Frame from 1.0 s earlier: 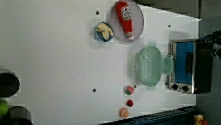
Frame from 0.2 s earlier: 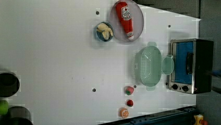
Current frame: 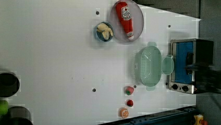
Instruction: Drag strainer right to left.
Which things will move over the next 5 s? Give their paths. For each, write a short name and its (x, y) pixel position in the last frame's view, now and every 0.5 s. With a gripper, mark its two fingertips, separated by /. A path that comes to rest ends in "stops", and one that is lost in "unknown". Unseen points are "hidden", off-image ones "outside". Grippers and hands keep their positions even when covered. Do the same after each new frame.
green oval strainer: (148, 66) (148, 66) (148, 66) (147, 66) (143, 65) (134, 67) (127, 67) (119, 68) (110, 68) (104, 65) (95, 68)
black robot gripper: (184, 67)/(190, 85) (150, 68)/(156, 82) (142, 59)/(144, 73) (141, 59)/(141, 75) (135, 59)/(136, 75) (127, 60)/(128, 77) (117, 61)/(118, 78) (106, 61)/(109, 78) (96, 60)/(97, 77) (92, 56)/(93, 73) (80, 59)/(82, 77)

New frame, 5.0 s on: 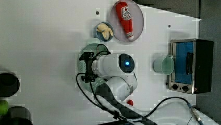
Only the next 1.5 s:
green oval strainer: (94, 68) (88, 68) (85, 69) (85, 69)
black robot gripper: (79, 59)/(82, 77) (74, 61)/(77, 79) (88, 54)/(92, 73) (131, 37)/(136, 57)

